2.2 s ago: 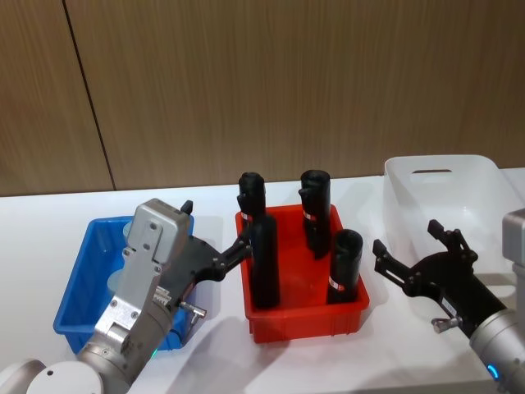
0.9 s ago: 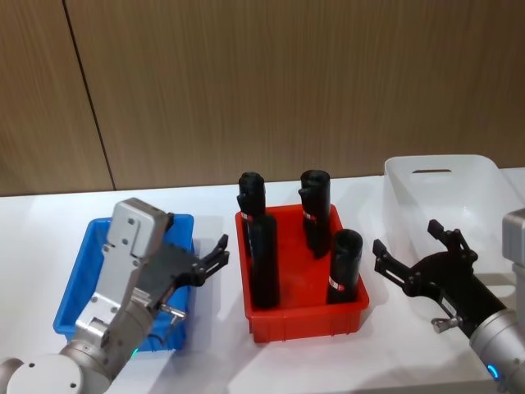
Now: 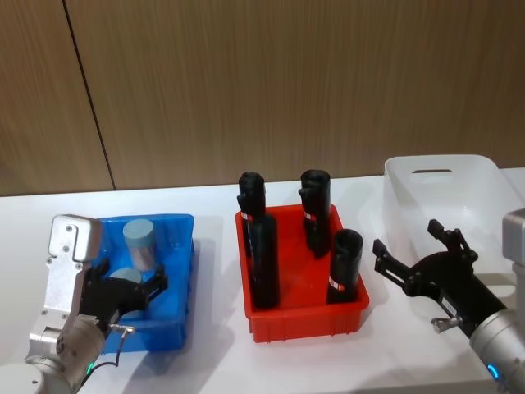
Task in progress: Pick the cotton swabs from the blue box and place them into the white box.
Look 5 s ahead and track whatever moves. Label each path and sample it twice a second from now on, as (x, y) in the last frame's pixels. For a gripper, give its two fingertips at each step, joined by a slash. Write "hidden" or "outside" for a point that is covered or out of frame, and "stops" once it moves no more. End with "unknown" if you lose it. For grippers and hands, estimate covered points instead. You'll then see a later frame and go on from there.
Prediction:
cotton swab jar with blue lid: (129, 294) (129, 294) (129, 294) (129, 294) (130, 291) (141, 270) (160, 250) (188, 242) (221, 244) (250, 252) (264, 261)
robot's left gripper: (107, 269)/(158, 275) (93, 284)/(144, 288) (95, 286)/(143, 288) (104, 286)/(148, 288) (115, 284)/(146, 286) (122, 257)/(154, 263) (146, 234)/(176, 246) (178, 223)/(205, 241) (212, 223)/(235, 245) (246, 229)/(263, 256) (263, 237)/(277, 266)

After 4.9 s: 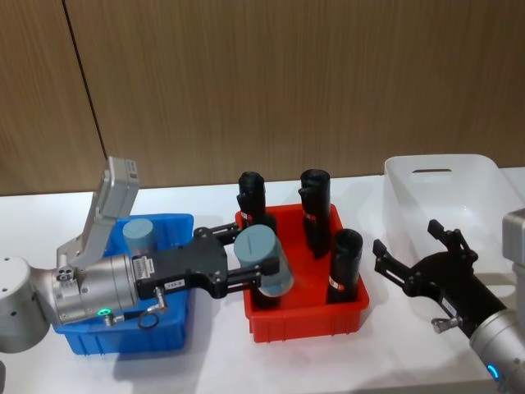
cotton swab jar with blue lid: (263, 260) (268, 264) (269, 265) (270, 265) (272, 265) (271, 265) (269, 265) (268, 265) (266, 266) (263, 267) (320, 249)
robot's left gripper: (261, 236)/(275, 265) (267, 239)/(279, 269) (268, 240)/(280, 270) (269, 240)/(281, 270) (269, 240)/(281, 270) (269, 240)/(281, 270) (269, 240)/(281, 270) (269, 240)/(281, 270) (268, 240)/(280, 270) (265, 233)/(283, 279) (265, 233)/(283, 279)
robot's right gripper: (377, 242)/(430, 223) (375, 244)/(427, 224) (355, 259)/(403, 230) (331, 282)/(371, 241) (301, 302)/(332, 252) (281, 305)/(309, 253) (267, 305)/(294, 253) (254, 301)/(279, 253) (252, 293)/(270, 259) (251, 293)/(269, 259) (284, 283)/(303, 251)

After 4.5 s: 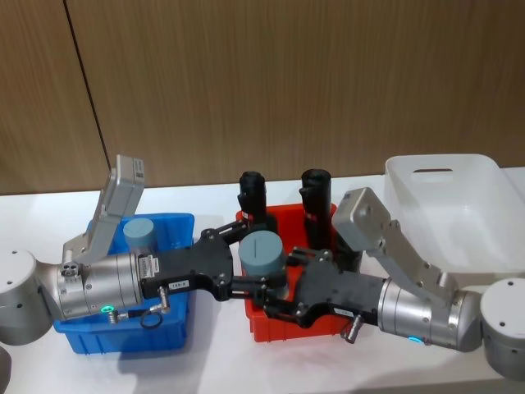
cotton swab jar with blue lid: (263, 267) (320, 249) (377, 231) (432, 206) (466, 199) (470, 239) (481, 287) stops
robot's left gripper: (265, 233)/(283, 279) (265, 233)/(283, 279) (265, 233)/(283, 279) (265, 234)/(283, 279) (265, 234)/(283, 279) (265, 234)/(283, 279) (265, 234)/(283, 279) (262, 231)/(286, 274) (255, 228)/(286, 267) (245, 224)/(282, 260) (231, 219)/(273, 253)
robot's right gripper: (251, 293)/(269, 259) (284, 283)/(303, 251) (351, 255)/(373, 227) (414, 223)/(440, 200) (449, 204)/(478, 188) (452, 205)/(489, 189) (448, 204)/(494, 186) (426, 216)/(473, 197) (401, 229)/(449, 210) (381, 240)/(433, 221) (377, 243)/(430, 223)

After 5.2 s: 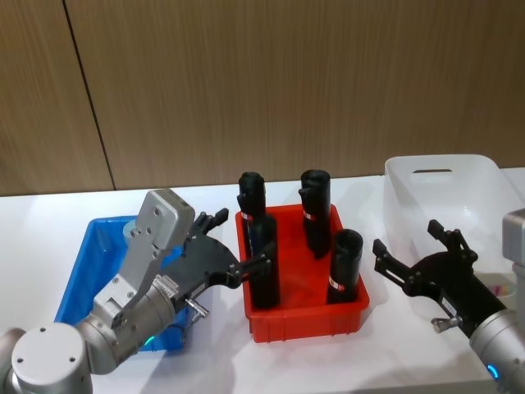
black trash bag roll: (345, 268) (345, 268) (345, 268) (345, 268) (345, 268) (345, 268) (345, 268) (345, 268) (340, 267) (340, 245) (373, 202)
robot's left gripper: (225, 217)/(269, 249) (206, 213)/(256, 241) (190, 210)/(243, 234) stops
robot's right gripper: (377, 242)/(430, 223) (377, 242)/(430, 223) (377, 242)/(430, 223) (375, 245)/(427, 225) (359, 262)/(406, 238) (337, 271)/(379, 245) (326, 267)/(367, 241) (317, 263)/(356, 239) (320, 252)/(341, 239) (319, 226)/(337, 214) (358, 161)/(375, 152)

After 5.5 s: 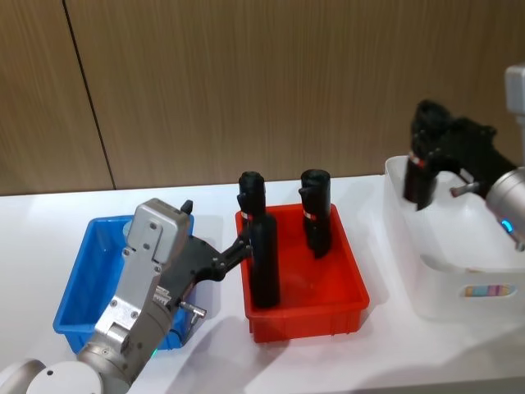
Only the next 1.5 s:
black trash bag roll: (426, 154) (446, 189) (466, 224) (486, 259)
robot's right gripper: (418, 122)/(437, 114) (448, 134)/(467, 128) (446, 156)/(482, 146) (441, 161)/(490, 148)

